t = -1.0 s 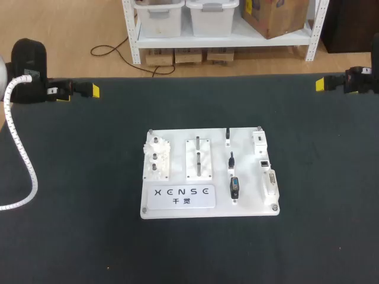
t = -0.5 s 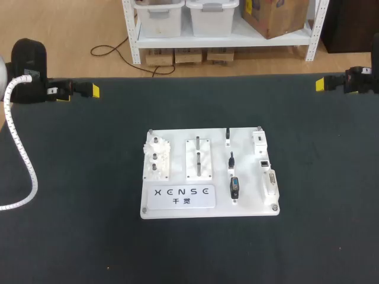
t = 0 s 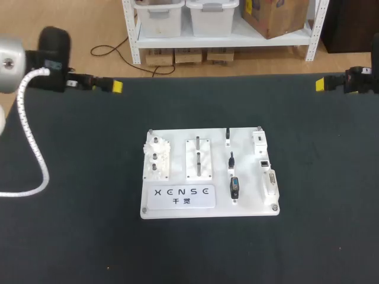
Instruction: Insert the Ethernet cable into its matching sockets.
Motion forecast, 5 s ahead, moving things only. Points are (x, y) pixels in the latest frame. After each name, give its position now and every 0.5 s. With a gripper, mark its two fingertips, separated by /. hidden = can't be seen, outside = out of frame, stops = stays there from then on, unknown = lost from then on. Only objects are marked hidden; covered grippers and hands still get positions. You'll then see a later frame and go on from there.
robot's left gripper: (93, 85)/(118, 88) (139, 98)/(152, 115) (166, 117)/(163, 146) (178, 128)/(174, 158) (177, 144)/(177, 175) stops
robot's right gripper: (318, 88)/(344, 90) (318, 88)/(344, 90) (318, 88)/(344, 90) (318, 88)/(344, 90) (318, 88)/(344, 90) (318, 90)/(343, 91) (255, 110)/(284, 109) (225, 145)/(259, 142) (222, 163)/(258, 157) (220, 162)/(252, 158) (229, 162)/(238, 161)

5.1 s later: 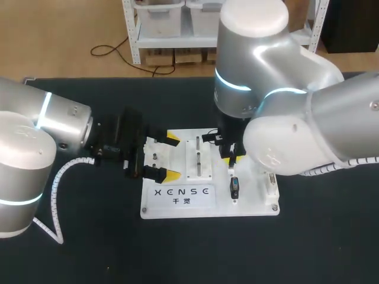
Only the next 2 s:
black Ethernet cable plug: (232, 162) (239, 152) (258, 151) (265, 155) (266, 155)
robot's right gripper: (230, 161)/(235, 161) (235, 154)/(241, 153) (258, 150)/(263, 150) (263, 155)/(268, 155) (264, 156)/(269, 155)

